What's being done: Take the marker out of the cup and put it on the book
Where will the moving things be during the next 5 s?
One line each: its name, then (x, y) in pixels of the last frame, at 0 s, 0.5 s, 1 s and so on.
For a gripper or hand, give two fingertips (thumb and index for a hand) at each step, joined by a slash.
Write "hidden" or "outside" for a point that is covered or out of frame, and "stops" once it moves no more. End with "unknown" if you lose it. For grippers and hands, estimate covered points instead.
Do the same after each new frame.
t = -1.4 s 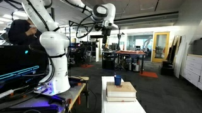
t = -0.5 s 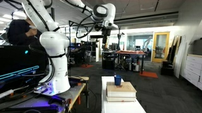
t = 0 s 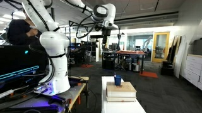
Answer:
human hand: (35, 29)/(38, 31) (37, 31)/(40, 32) (39, 32)/(42, 33) (40, 33)/(43, 34) (35, 26)/(39, 27) (33, 22)/(37, 24) (34, 24)/(38, 26) (35, 25)/(39, 27) (36, 27)/(40, 29) (37, 29)/(41, 30) (39, 30)/(43, 31)
gripper: (103, 49)/(103, 49) (107, 49)/(106, 49) (111, 51)/(110, 51) (113, 55)/(111, 54) (114, 57)/(111, 56) (114, 58)/(111, 56) (113, 60)/(111, 58) (113, 63)/(111, 61) (114, 65)/(112, 62) (115, 67)/(113, 64) (116, 69)/(113, 66)

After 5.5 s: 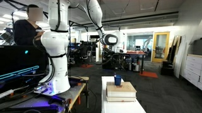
purple and white marker: (116, 78) (116, 78) (116, 78) (116, 78) (116, 78) (117, 78) (117, 78) (118, 78) (119, 76) (121, 72) (123, 70)
human hand: (41, 32)/(44, 32) (41, 34)/(44, 35) (41, 34)/(44, 36) (41, 35)/(43, 36) (41, 35)/(43, 36) (41, 34)/(44, 35) (41, 31)/(45, 33) (41, 29)/(45, 30) (41, 25)/(44, 27) (40, 23)/(43, 24) (38, 23)/(42, 25)
gripper: (116, 71)/(113, 68) (117, 73)/(113, 70) (117, 75)/(114, 72) (117, 77)/(114, 73) (117, 77)/(115, 74) (117, 77)/(116, 76) (117, 76)/(117, 75) (118, 75)/(117, 74) (120, 72)/(119, 71) (122, 68)/(121, 68) (124, 66)/(123, 65)

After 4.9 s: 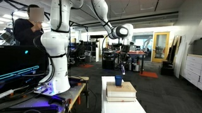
purple and white marker: (123, 69) (124, 71) (122, 75) (122, 77) (123, 78) (122, 79) (120, 80) (119, 81) (119, 83) (121, 82) (124, 80)
human hand: (38, 23)/(42, 24) (36, 25)/(40, 27) (35, 27)/(39, 28) (35, 28)/(39, 30) (36, 29)/(40, 31) (36, 32)/(40, 33) (37, 34)/(41, 35) (37, 35)/(41, 36) (37, 34)/(41, 35) (35, 31)/(39, 32) (33, 29)/(37, 31)
gripper: (124, 66)/(123, 65) (125, 67)/(124, 66) (123, 71)/(123, 70) (122, 73)/(122, 73) (125, 73)/(124, 72) (121, 75)/(121, 75) (120, 76)/(120, 76) (119, 78)/(119, 77) (118, 79)/(118, 79) (121, 78)/(120, 77) (123, 76)/(123, 76)

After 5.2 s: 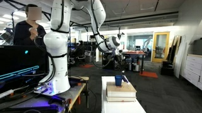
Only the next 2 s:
purple and white marker: (125, 79) (118, 87) stops
gripper: (124, 75)/(124, 75) (125, 74)/(124, 73) (124, 72)/(123, 71) (119, 74)/(119, 72) (119, 74)/(119, 72)

